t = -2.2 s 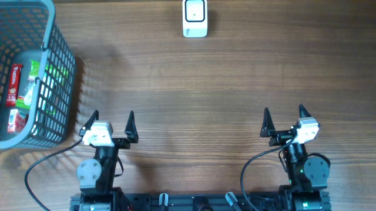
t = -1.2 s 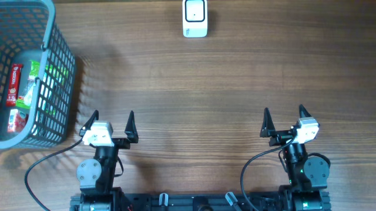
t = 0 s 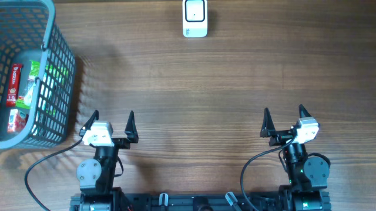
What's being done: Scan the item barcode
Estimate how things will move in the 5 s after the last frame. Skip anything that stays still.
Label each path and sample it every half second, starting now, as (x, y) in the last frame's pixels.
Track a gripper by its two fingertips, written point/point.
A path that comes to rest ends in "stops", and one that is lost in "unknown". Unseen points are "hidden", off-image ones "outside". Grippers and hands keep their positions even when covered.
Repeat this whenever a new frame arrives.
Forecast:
green snack bag: (41, 87) (41, 87) hidden (41, 87) (41, 87) (41, 87) (41, 87) (33, 79) (20, 64) (7, 49) (6, 25)
robot's left gripper: (99, 111)/(130, 112) (91, 120)/(126, 121) (64, 69)/(105, 64) outside/(11, 41) outside/(12, 71) (10, 84)/(39, 81) (31, 85)/(56, 89) (37, 89)/(59, 92) (46, 87)/(48, 87) (6, 58)/(9, 58) outside

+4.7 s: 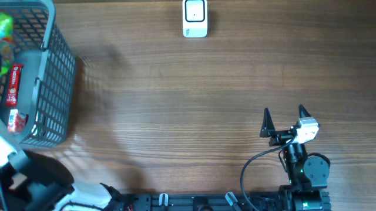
green snack bag: (2, 43) (9, 12) (136, 46) (174, 82) (175, 89) (175, 89) (176, 88) (177, 87) (177, 87) (173, 87) (169, 87)
teal packet: hidden hidden (121, 30) (168, 71) (175, 80) (197, 88) (205, 85) (212, 83) (215, 83) hidden (211, 86)
robot's left gripper: outside outside (123, 35)/(126, 36) (176, 73)/(178, 73) (174, 70)/(200, 72) (180, 74)/(206, 77) (182, 81)/(185, 81) (182, 82)/(195, 82) (220, 78)/(220, 78) (208, 88)/(220, 90) (211, 78)/(229, 83)

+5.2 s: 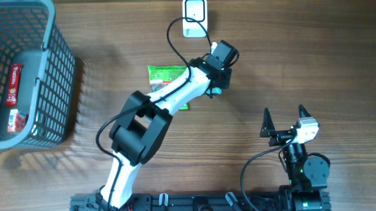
green snack bag: (168, 87) (167, 88) (167, 88) (167, 88) (167, 88) (167, 88) (167, 88) (180, 92) (203, 99) (208, 100) (212, 101)
teal packet: (211, 86) (195, 103) (195, 103) (198, 101) (189, 95) (171, 87) (163, 84) (177, 87) (200, 93) (205, 94) (209, 96)
robot's left gripper: (215, 75)/(225, 78) (211, 99)/(225, 103) (185, 85)/(205, 86) (192, 102)/(205, 103) (172, 74)/(181, 74) (152, 84)/(178, 84) (138, 74)/(148, 72) (152, 88)/(159, 86) (180, 90)/(190, 90) (177, 93)/(186, 93) (188, 99)/(199, 99)

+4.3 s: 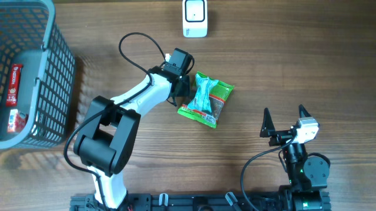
green snack bag: (206, 100) (210, 101) (215, 101) stops
teal packet: (203, 94) (207, 95) (211, 96) stops
slim green and white pack: (36, 123) (36, 123) (36, 123) (36, 123) hidden (36, 123) (36, 123) hidden hidden hidden (138, 70)
robot's left gripper: (174, 88)/(183, 88) (187, 98)/(198, 99) (187, 99)/(200, 99) (143, 41)/(161, 38) outside/(16, 21) (10, 111)/(35, 92) (32, 130)/(54, 115) (41, 125)/(48, 121) (36, 116)/(37, 115) (7, 30)/(11, 29) (137, 68)/(140, 67)

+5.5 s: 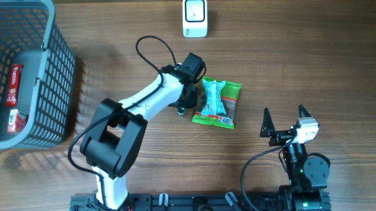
slim green and white pack: (183, 101) (183, 100) (183, 100) (183, 100) (183, 100) (183, 100) (183, 100) (183, 100) (184, 100) (186, 101) (192, 100)
small red and white pack: (17, 121) (17, 121) (17, 121) (17, 121) (17, 121) (20, 118) (21, 115) hidden hidden (177, 101) (182, 100)
robot's left gripper: (178, 101)/(190, 102) (161, 63)/(180, 65) outside outside/(20, 113) (9, 132)/(26, 116) (24, 124)/(35, 111) (19, 116)/(27, 109) (6, 77)/(11, 73) (90, 51)/(97, 49) (173, 99)/(179, 99) (182, 100)/(188, 99)

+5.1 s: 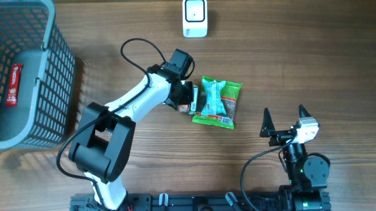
red Nescafe sachet: (14, 85) (14, 85) hidden (14, 85) (14, 85) (14, 85) (15, 85) (18, 83) (22, 78) (22, 78) (22, 70)
robot's left gripper: (182, 100)/(189, 100) (175, 94)/(189, 94) (48, 15)/(76, 10) outside/(3, 56) outside/(17, 68) outside/(19, 85) (10, 97)/(30, 90) (28, 90)/(41, 84) (18, 78)/(35, 73) (19, 84)/(33, 80) (26, 76)/(27, 76)

